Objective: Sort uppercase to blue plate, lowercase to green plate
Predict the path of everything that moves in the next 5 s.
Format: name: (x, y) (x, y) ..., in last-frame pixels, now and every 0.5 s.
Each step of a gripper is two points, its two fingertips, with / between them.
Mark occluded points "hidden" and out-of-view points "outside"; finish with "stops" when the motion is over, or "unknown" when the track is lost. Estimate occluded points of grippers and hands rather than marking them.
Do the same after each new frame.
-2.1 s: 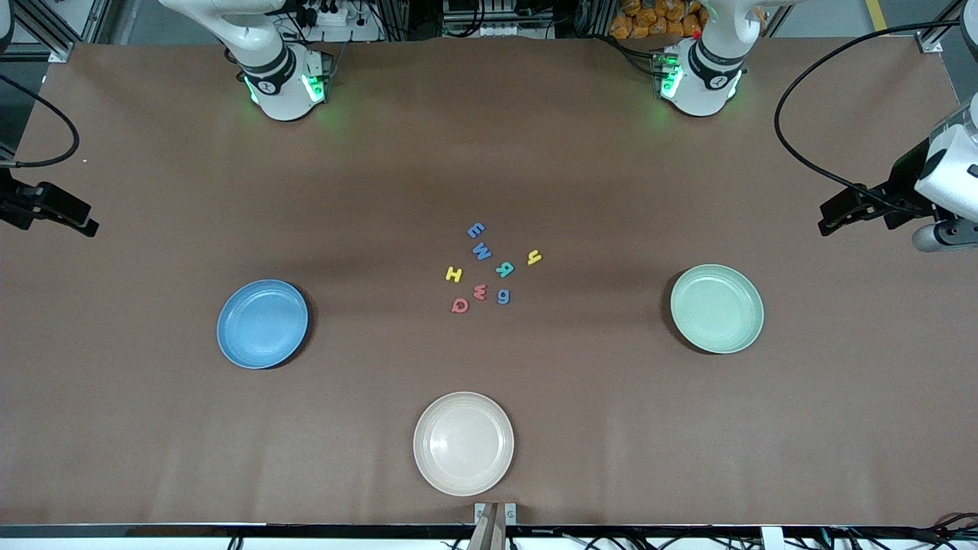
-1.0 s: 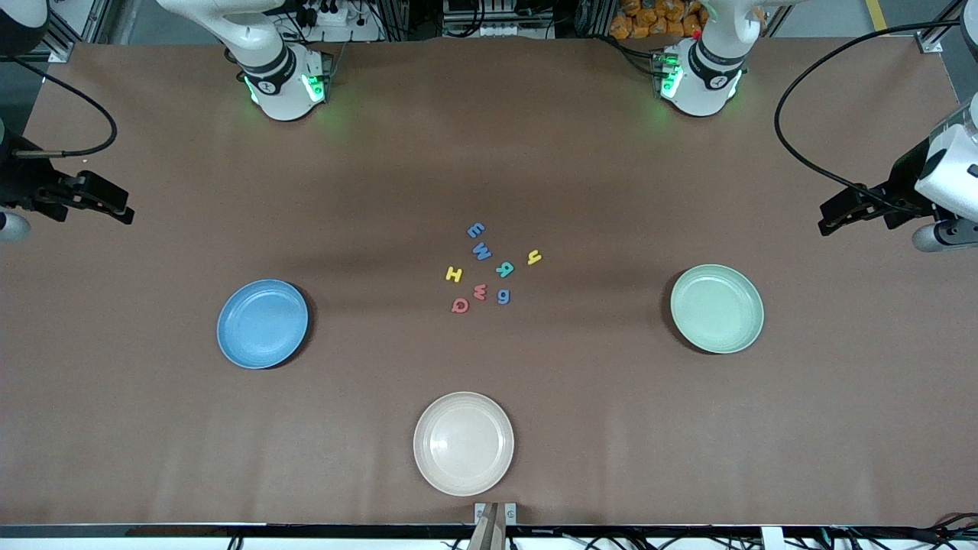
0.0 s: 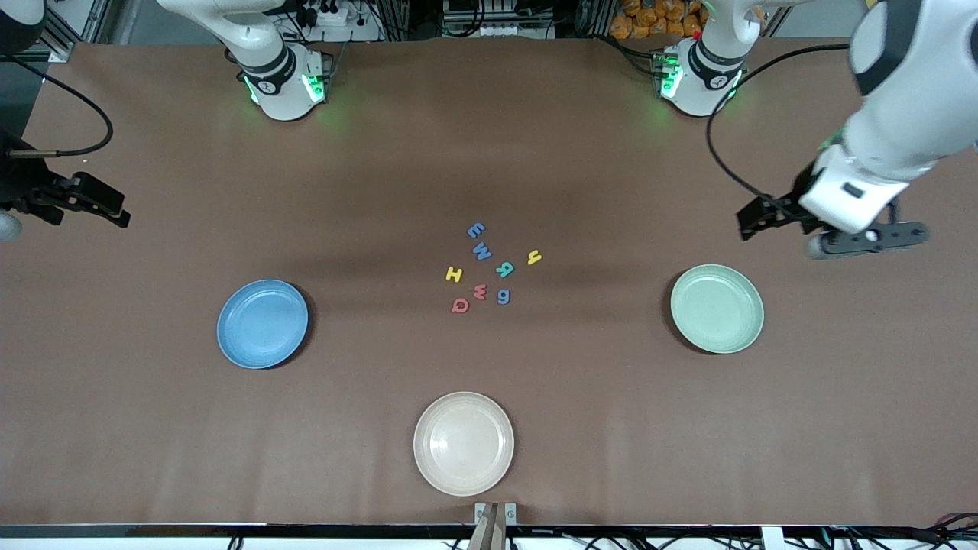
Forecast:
robot's left gripper: (747, 236)/(803, 229) (659, 234)/(712, 231) (593, 213)/(640, 231) (573, 222)/(606, 253) (550, 214)/(575, 246) (539, 219)/(557, 249) (535, 221)/(549, 251) (537, 234)/(550, 262) (529, 240)/(542, 267) stops
robot's right gripper: (65, 220)/(126, 222) (70, 218)/(130, 220) (75, 217)/(136, 218) (72, 217)/(133, 218) (80, 217)/(128, 218) (89, 218)/(132, 218) (94, 218)/(130, 218) (109, 220)/(140, 220) (122, 224)/(150, 223) (144, 228)/(156, 228) (153, 230)/(156, 230)

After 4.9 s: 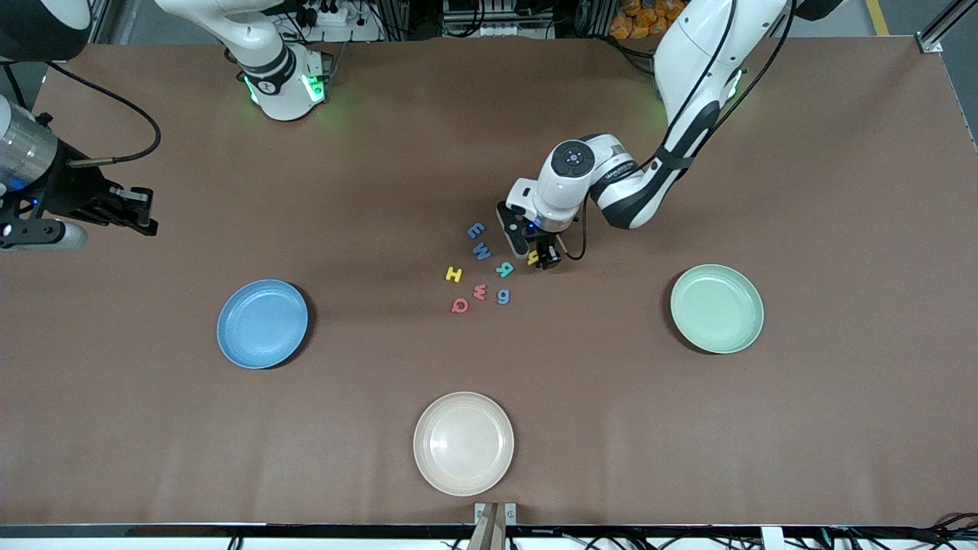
yellow letter k: (533, 257) (533, 257) (534, 259) (535, 261) hidden hidden hidden (695, 309) stops
robot's left gripper: (528, 242)/(538, 264) (530, 248)/(536, 263) (532, 252)/(537, 264) (534, 257)/(538, 266) (576, 287)/(582, 297) (679, 303)/(687, 312) (705, 298)/(714, 307) (708, 304)/(725, 319) (736, 319)/(778, 346) (769, 321)/(820, 342) (802, 301)/(857, 308)
robot's right gripper: (153, 230)/(156, 230) (154, 230)/(155, 230) (167, 236)/(167, 236) (178, 236)/(178, 236) (207, 243)/(208, 243) (318, 244)/(324, 244) (422, 232)/(441, 231) (456, 224)/(488, 216) (462, 232)/(490, 220) stops

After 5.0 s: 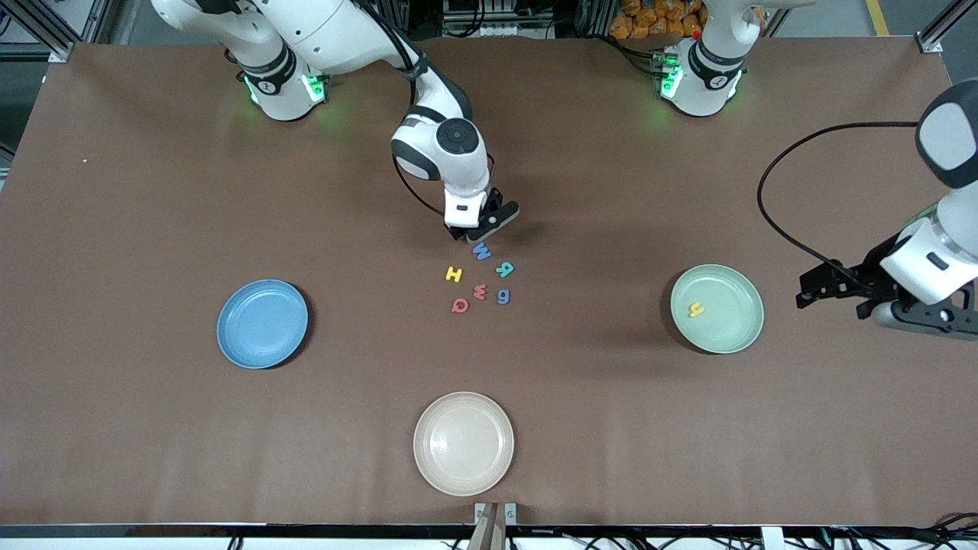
robot's left gripper: (801, 303)/(856, 312) (830, 268)/(891, 270) (852, 251)/(912, 245) (861, 238)/(922, 231) (862, 237)/(922, 231) (856, 237)/(917, 231) (826, 233)/(887, 230) (798, 227)/(858, 227) (731, 227)/(787, 235) (632, 251)/(680, 268) (563, 251)/(604, 273)
robot's right gripper: (465, 237)/(487, 222) (469, 237)/(484, 226) (462, 247)/(487, 230) (466, 257)/(491, 241) (470, 262)/(492, 247) (475, 261)/(487, 254) (456, 261)/(470, 254) (343, 266)/(361, 263) (243, 275)/(260, 275) (235, 297)/(251, 298) (243, 321)/(262, 322)

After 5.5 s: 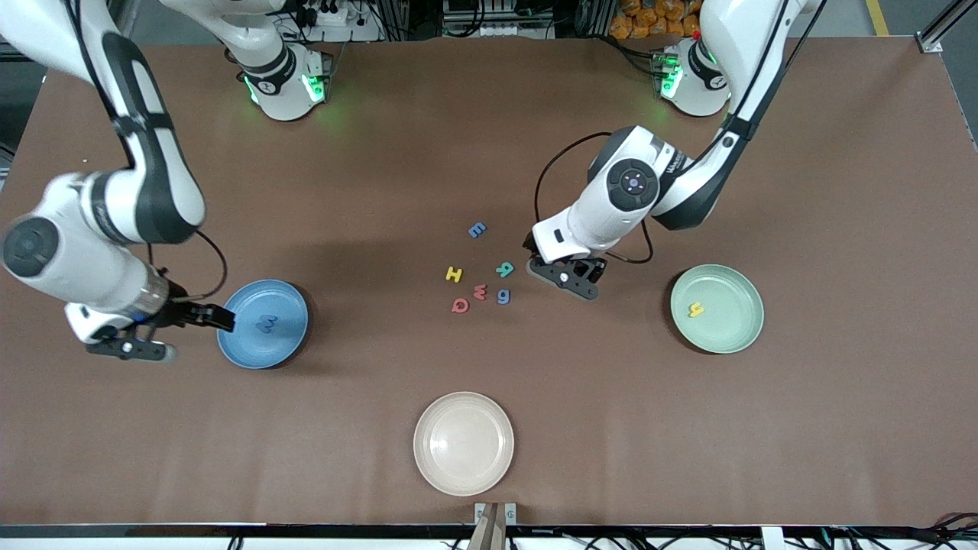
robot's left gripper: (533, 258)/(572, 277) (498, 259)/(540, 265) (481, 267)/(521, 269) (465, 254)/(506, 257) (456, 221)/(491, 238) (464, 214)/(493, 235) (466, 214)/(492, 235) (467, 213)/(489, 232) stops
robot's right gripper: (185, 322)/(229, 327) (136, 290)/(187, 295) (113, 259)/(167, 264) (113, 242)/(165, 245) (114, 230)/(165, 231) (110, 228)/(161, 228) (112, 228)/(159, 228) (113, 229)/(159, 229) (102, 225)/(155, 226) (81, 220)/(140, 221) (85, 223)/(142, 224)

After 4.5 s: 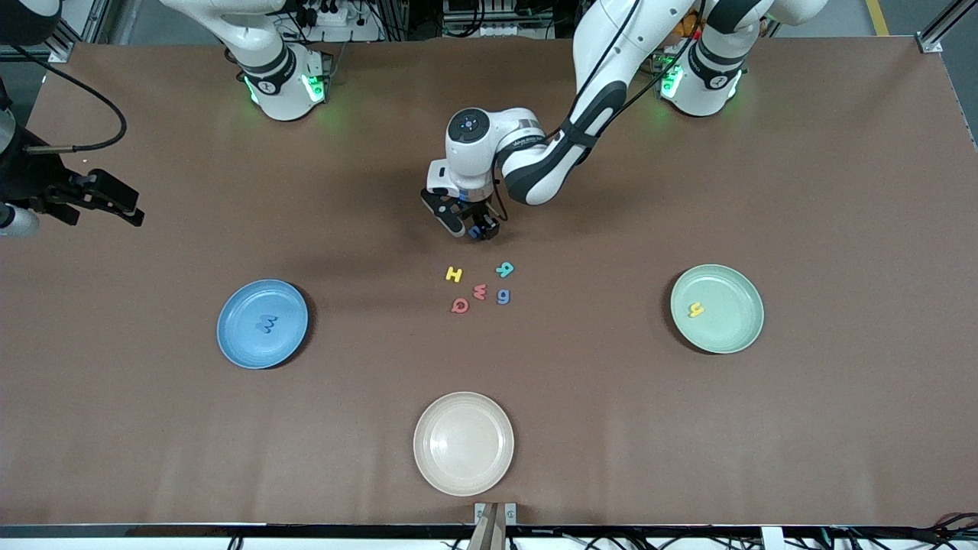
blue lowercase letter m: (475, 229) (475, 229) (475, 229) (475, 229) (482, 246) (487, 257) hidden hidden hidden hidden (723, 314)
robot's left gripper: (465, 217)/(483, 236) (467, 218)/(483, 236) (468, 220)/(482, 236) (469, 223)/(480, 236) (474, 233)/(481, 241) (498, 261)/(506, 268) (601, 296)/(612, 303) (683, 302)/(694, 309) (720, 301)/(731, 307) (727, 303)/(738, 308) (719, 305)/(739, 314)
robot's right gripper: (81, 220)/(140, 221) (85, 223)/(142, 224) (88, 225)/(143, 226) (87, 226)/(145, 227) (83, 227)/(140, 228) (101, 230)/(154, 228) (198, 256)/(247, 256) (317, 272)/(360, 278) (399, 283)/(436, 291) (432, 278)/(465, 283) (435, 278)/(464, 282)

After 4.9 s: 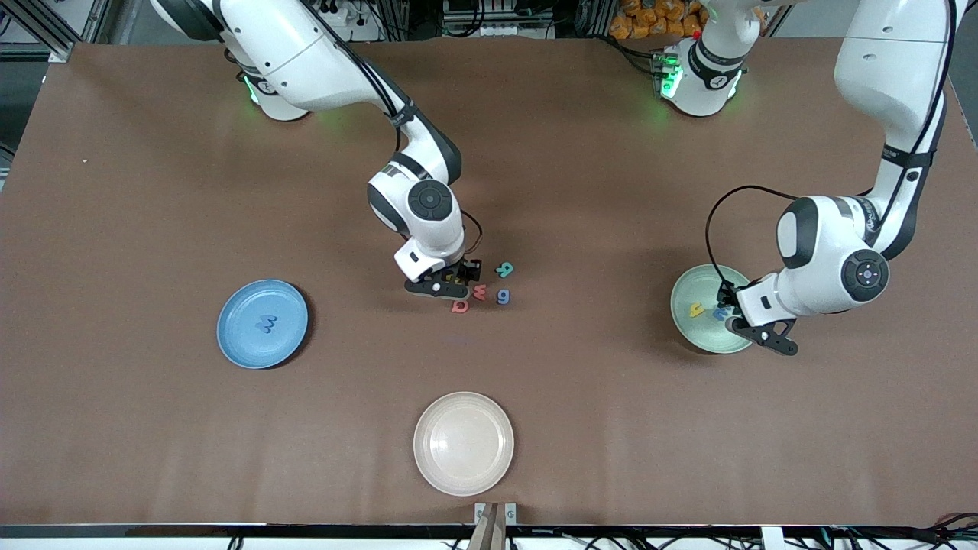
robot's left gripper: (721, 305)/(734, 310) (716, 312)/(755, 328) (671, 318)/(714, 327) (642, 314)/(685, 321) (587, 295)/(630, 298) (522, 270)/(563, 269) (503, 279)/(543, 276) (488, 282)/(528, 282) (487, 285)/(524, 287) (494, 291)/(523, 293) (493, 291)/(521, 293)
robot's right gripper: (435, 278)/(465, 282) (438, 277)/(462, 280) (445, 277)/(458, 279) (431, 284)/(445, 286) (326, 296)/(342, 298) (239, 304)/(255, 305) (232, 308)/(249, 310) (209, 308)/(251, 312) (176, 295)/(226, 300) (145, 268)/(199, 274) (119, 265)/(173, 273)

